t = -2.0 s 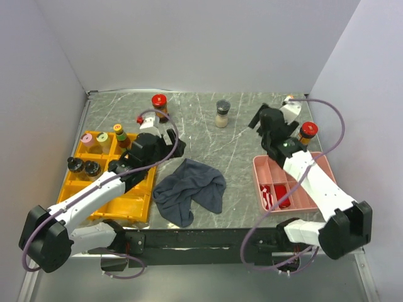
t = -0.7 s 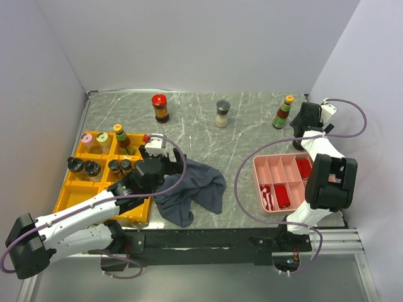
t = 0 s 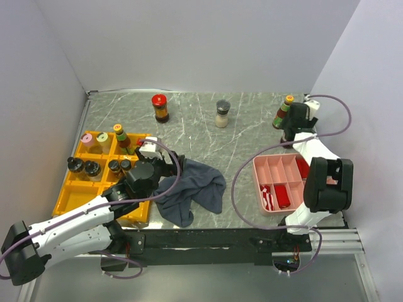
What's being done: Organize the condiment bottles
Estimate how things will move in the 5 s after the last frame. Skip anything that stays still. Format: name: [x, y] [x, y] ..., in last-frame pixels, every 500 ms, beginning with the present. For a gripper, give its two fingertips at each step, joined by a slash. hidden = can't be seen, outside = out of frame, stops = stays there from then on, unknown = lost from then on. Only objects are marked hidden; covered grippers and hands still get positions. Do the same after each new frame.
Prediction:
red-lidded sauce jar: [291, 134] [246, 136] [219, 146] [217, 147] [217, 147] [217, 147] [217, 147] [216, 146] hidden hidden hidden
robot's left gripper: [161, 152]/[183, 155] [157, 151]/[179, 154] [160, 152]/[181, 155] [180, 136]/[203, 138] [207, 134]/[228, 138] [211, 139]/[230, 143] [211, 140]/[228, 145] [208, 140]/[223, 142] [182, 133]/[198, 131] [146, 129]/[161, 121] [101, 152]/[114, 138]
robot's right gripper: [287, 124]/[302, 132] [238, 130]/[253, 131] [211, 141]/[230, 139] [235, 133]/[256, 141] [264, 135]/[281, 151] [266, 136]/[282, 152] [264, 135]/[280, 150] [264, 135]/[279, 149] [260, 135]/[276, 150] stops

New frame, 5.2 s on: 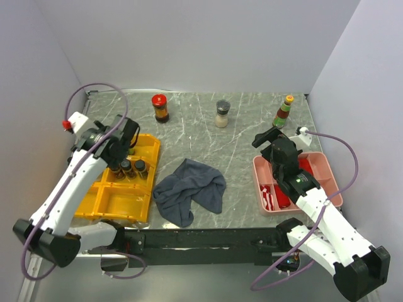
robot's left gripper: [90, 157]/[102, 142] [68, 177]/[78, 160] [66, 191]/[72, 174] [71, 197]/[75, 179] [79, 200]/[82, 183] [77, 201]/[81, 179] [66, 180]/[72, 155] [93, 111]/[110, 95] [149, 93]/[169, 90] [150, 103]/[169, 102] [152, 102]/[169, 103]
robot's right gripper: [258, 135]/[274, 149] [257, 135]/[274, 149] [257, 136]/[274, 149] [257, 136]/[273, 149] [257, 136]/[273, 149] [257, 136]/[273, 149] [256, 137]/[272, 149] [251, 135]/[269, 145] [249, 135]/[267, 145] stops

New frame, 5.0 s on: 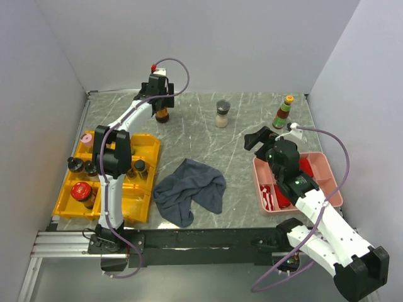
red-lidded sauce jar: [161, 108] [161, 109] [161, 109] [152, 113] [137, 103] hidden hidden hidden hidden hidden [54, 184]
robot's left gripper: [152, 102]/[169, 103] [153, 104]/[168, 104] [153, 106]/[167, 105] [143, 109]/[158, 105] [117, 98]/[132, 88] [80, 112]/[93, 98] [61, 133]/[74, 118] [43, 162]/[55, 145] [44, 184]/[52, 165] [47, 191]/[51, 172] [52, 193]/[53, 174]

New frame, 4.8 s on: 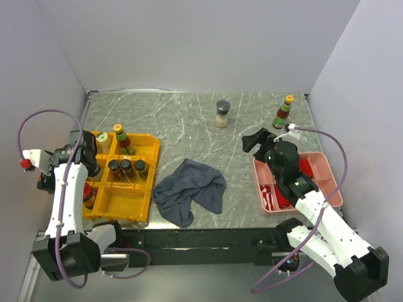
red-lidded sauce jar: [50, 182] [58, 186] [61, 190] [62, 192] [63, 193] hidden [64, 194] stops
robot's left gripper: [49, 192]/[52, 173] [56, 194]/[56, 176] [60, 197]/[59, 180] [63, 198]/[61, 182] [62, 199]/[60, 181] [50, 185]/[49, 161] [67, 145]/[78, 121] [161, 121]/[181, 120] [181, 134]/[201, 139] [171, 142]/[193, 147] [171, 145]/[194, 150]
robot's right gripper: [244, 137]/[261, 145] [244, 137]/[262, 145] [245, 137]/[262, 145] [245, 137]/[263, 145] [246, 137]/[264, 145] [246, 137]/[264, 145] [245, 138]/[263, 146] [244, 139]/[262, 147] [243, 122]/[263, 130] [220, 108]/[240, 110] [214, 111]/[232, 110]

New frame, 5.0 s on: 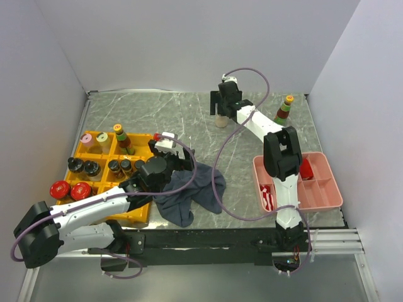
black-capped glass shaker: [222, 114] [225, 119] [230, 152] [233, 161] [235, 166] [235, 166] [235, 166] [235, 166] hidden hidden [224, 160]
robot's left gripper: [171, 144]/[194, 150] [169, 144]/[192, 148] [166, 145]/[189, 148] [167, 146]/[189, 149] [170, 140]/[193, 144] [187, 135]/[208, 142] [220, 136]/[238, 147] [228, 149]/[244, 161] [229, 153]/[244, 165] [229, 151]/[241, 159] [212, 143]/[226, 147]
robot's right gripper: [214, 110]/[232, 110] [219, 113]/[233, 113] [224, 145]/[239, 144] [228, 158]/[244, 159] [227, 160]/[249, 161] [250, 135]/[270, 145] [278, 138]/[292, 154] [278, 140]/[291, 156] [277, 139]/[290, 155] [275, 140]/[289, 155] [273, 139]/[287, 153]

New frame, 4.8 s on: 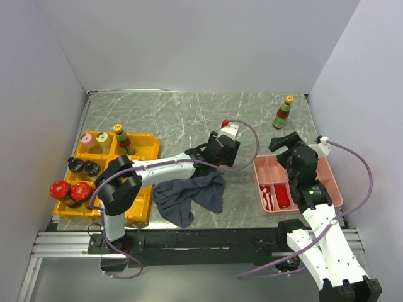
black-capped glass shaker: [224, 160] hidden hidden hidden hidden hidden hidden hidden [109, 185] [106, 190] [112, 193]
robot's left gripper: [218, 149]/[231, 154] [194, 137]/[210, 136] [150, 153]/[163, 144] [130, 163]/[142, 152] [124, 164]/[138, 153] [114, 172]/[128, 161] [106, 179]/[119, 167] [101, 183]/[113, 170] [89, 186]/[100, 171] [89, 191]/[99, 176] [96, 197]/[103, 181]
robot's right gripper: [274, 139]/[288, 154] [271, 138]/[285, 153] [268, 138]/[282, 152] stops

